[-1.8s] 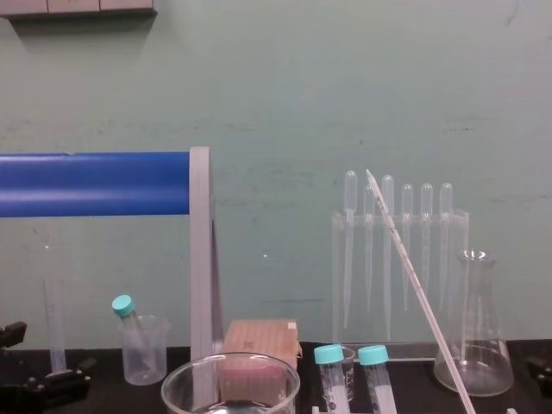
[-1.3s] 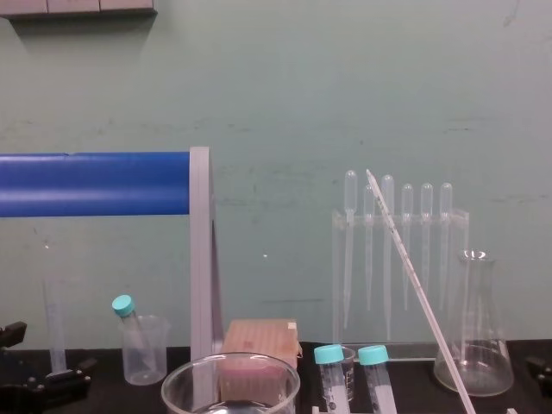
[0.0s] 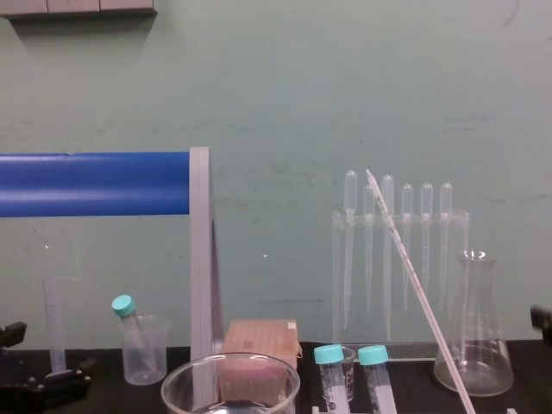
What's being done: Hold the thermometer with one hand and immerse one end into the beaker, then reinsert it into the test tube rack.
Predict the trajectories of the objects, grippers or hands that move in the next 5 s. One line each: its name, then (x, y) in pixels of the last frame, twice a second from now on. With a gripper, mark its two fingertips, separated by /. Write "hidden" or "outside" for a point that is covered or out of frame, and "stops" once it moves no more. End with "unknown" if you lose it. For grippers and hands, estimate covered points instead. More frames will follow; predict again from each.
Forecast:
right gripper: (536, 317)/(550, 304) (490, 176)/(538, 170) (406, 154)/(471, 148) (369, 206)/(433, 199) (366, 238)/(427, 231) (359, 254)/(419, 245) (357, 259)/(417, 250) (356, 260)/(417, 252) (361, 259)/(413, 252) (373, 257)/(403, 253) (383, 256)/(397, 254)

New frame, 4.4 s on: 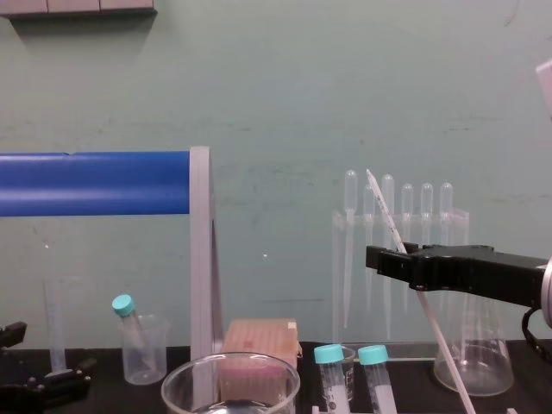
glass thermometer with red bulb: (437, 333) (439, 333) (440, 325) (443, 271) (435, 176) (382, 123) (301, 119) (253, 167) (212, 214) (208, 254) (210, 265)
right gripper: (371, 257)/(405, 253) (381, 256)/(398, 254) (388, 247)/(396, 245) (396, 187)/(403, 186) (397, 83)/(404, 83) (355, 20)/(363, 22) (281, 0)/(289, 0) (222, 59)/(230, 60) (173, 117)/(182, 119) (167, 159)/(175, 158) (170, 171)/(179, 171)

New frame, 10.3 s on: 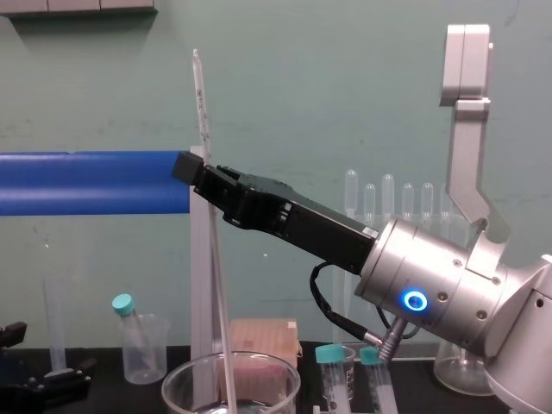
glass thermometer with red bulb: (217, 261) (217, 261) (217, 261) (217, 261) (228, 215) (238, 169) (327, 53) (466, 63) (508, 154) (495, 196) (493, 234)
right gripper: (179, 166)/(188, 166) (179, 166)/(188, 166) (179, 166)/(188, 166) (179, 166)/(188, 166) (192, 118)/(200, 119) (204, 71)/(212, 73) (307, 0)/(315, 0) (442, 5)/(450, 5) (480, 42)/(489, 43) (466, 100)/(474, 101) (461, 147)/(469, 147)

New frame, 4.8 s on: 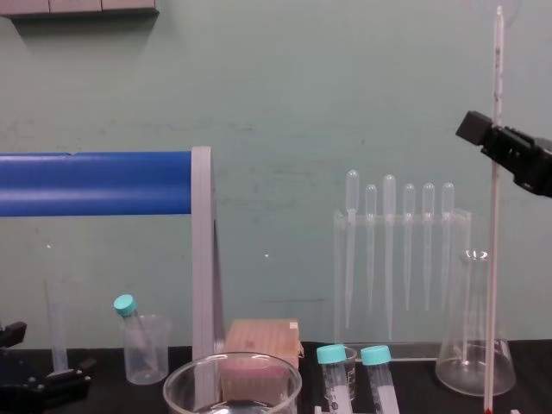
glass thermometer with red bulb: (493, 214) (492, 263) (495, 283) (492, 301) (481, 313) (464, 321) (447, 329) (441, 332) stops
right gripper: (464, 125)/(473, 125) (455, 181)/(464, 179) (460, 201)/(468, 199) (456, 219)/(465, 218) (450, 227)/(465, 225) (443, 228)/(468, 225) (436, 229)/(471, 225) (436, 225)/(478, 221) (501, 230)/(524, 227) (549, 284)/(550, 276) outside

